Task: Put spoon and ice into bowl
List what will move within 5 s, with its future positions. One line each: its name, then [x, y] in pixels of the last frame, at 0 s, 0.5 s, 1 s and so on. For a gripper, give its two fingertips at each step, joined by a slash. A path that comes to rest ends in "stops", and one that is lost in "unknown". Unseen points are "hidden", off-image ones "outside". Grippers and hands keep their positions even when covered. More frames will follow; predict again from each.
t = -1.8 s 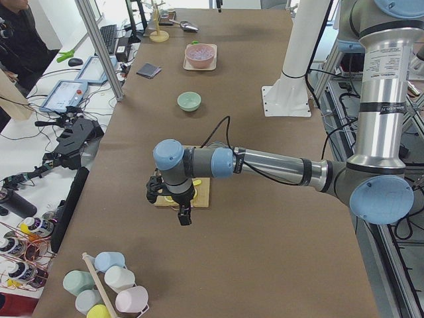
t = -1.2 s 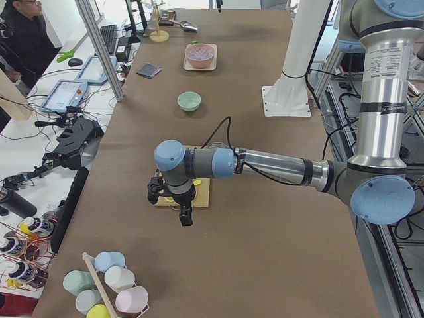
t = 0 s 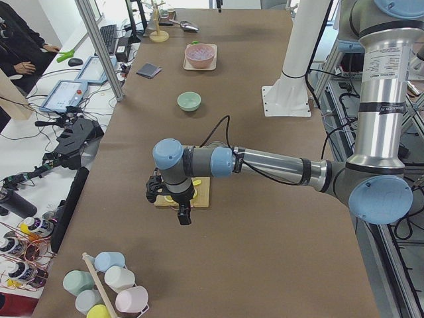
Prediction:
robot's left gripper: [188, 222]/[190, 200] [186, 225]/[188, 203] [185, 223]/[188, 201] [184, 221]/[187, 199] [182, 219]/[186, 198] [172, 208]/[178, 187] [156, 176]/[167, 158] [162, 145]/[174, 130] [173, 147]/[185, 134] [179, 158]/[188, 144] [185, 162]/[193, 148]
robot's right gripper: [221, 13]/[223, 6] [222, 13]/[223, 7] [221, 13]/[223, 7] [221, 13]/[222, 7] [220, 13]/[221, 7] [217, 13]/[218, 7] [210, 12]/[211, 6] [203, 9]/[203, 3] stops

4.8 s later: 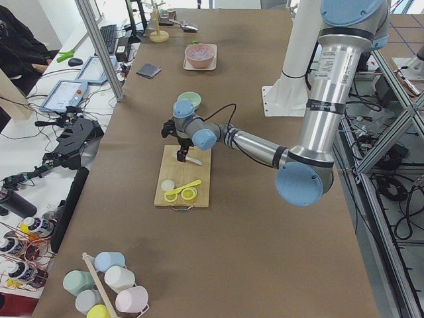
white spoon: [187, 158] [187, 158] [187, 158] [187, 158] [186, 158] [186, 158] [187, 158] [185, 149] [180, 137] [172, 122] [169, 115]
robot's left gripper: [183, 161]/[191, 147] [187, 162]/[193, 149] [189, 164]/[194, 153] [188, 164]/[193, 155] [189, 164]/[193, 156] [190, 164]/[193, 157] [191, 161]/[192, 158] [190, 153]/[191, 150] [184, 141]/[185, 139] [176, 125]/[177, 122] [174, 119]/[175, 116]
robot's right gripper: [200, 9]/[201, 5] [200, 10]/[200, 6] [199, 10]/[200, 6] [199, 10]/[200, 5] [199, 10]/[200, 5] [199, 10]/[200, 5] [199, 10]/[200, 6] [196, 9]/[198, 5] [197, 14]/[198, 10] [202, 29]/[202, 24] [200, 41]/[200, 34]

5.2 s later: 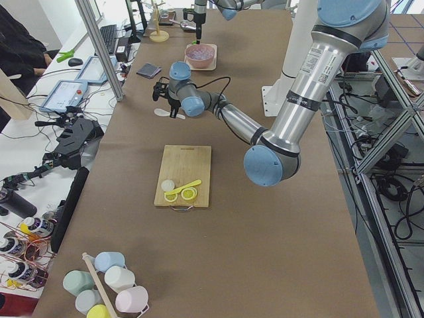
white spoon: [168, 114] [170, 111] [172, 109] [173, 108] [174, 107] [174, 107] [174, 106] [174, 105] [177, 99] [184, 95] [192, 93]
clear ice cube: [198, 56] [198, 56] [198, 56] hidden hidden hidden hidden hidden hidden hidden [189, 52]
robot's left gripper: [174, 117]/[175, 115] [175, 113]/[175, 111] [178, 111]/[178, 109] [179, 109]/[180, 107] [179, 110]/[180, 107] [179, 110]/[180, 107] [179, 109]/[180, 107] [179, 108]/[180, 106] [179, 102]/[180, 100] [189, 97]/[190, 94] [198, 95]/[198, 92]
robot's right gripper: [198, 44]/[198, 38] [198, 50]/[197, 43] [196, 53]/[196, 46] [196, 55]/[196, 48] [197, 57]/[197, 51] [198, 59]/[198, 53] [198, 59]/[198, 56] [197, 57]/[197, 55] [194, 54]/[194, 51] [191, 51]/[191, 49] [189, 52]/[190, 49]

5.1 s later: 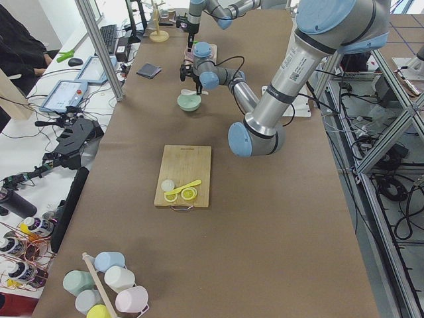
white spoon: [193, 93] [194, 97] [195, 100] stops
clear ice cube: [189, 52] [188, 52] [187, 53] hidden hidden hidden hidden hidden hidden [187, 102] [187, 102]
robot's left gripper: [198, 95]/[198, 93] [200, 96]/[200, 94] [197, 99]/[198, 92] [189, 101]/[190, 89] [175, 103]/[178, 91] [171, 107]/[175, 95] [170, 107]/[174, 96] [170, 108]/[174, 96] [170, 108]/[174, 96] [170, 108]/[174, 96] [167, 113]/[171, 101]
robot's right gripper: [189, 52]/[190, 49] [189, 53]/[189, 50] [188, 54]/[189, 51] [187, 57]/[187, 55] [188, 66]/[188, 64] [188, 80]/[189, 77] [188, 88]/[189, 85] [188, 91]/[189, 89] [189, 92]/[190, 89] [189, 85]/[191, 78] [193, 58]/[194, 51]

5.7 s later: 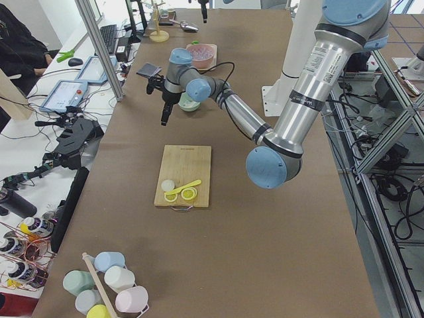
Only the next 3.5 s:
robot's left gripper: [163, 125]/[168, 113] [146, 155]/[155, 140] [152, 198]/[161, 178] [176, 225]/[181, 201] [187, 235]/[189, 211] [189, 238]/[190, 213] stops
robot's right gripper: [206, 24]/[204, 16] [206, 19]/[205, 11] [205, 17]/[205, 9] [209, 12]/[210, 6] [214, 11]/[216, 6] stops

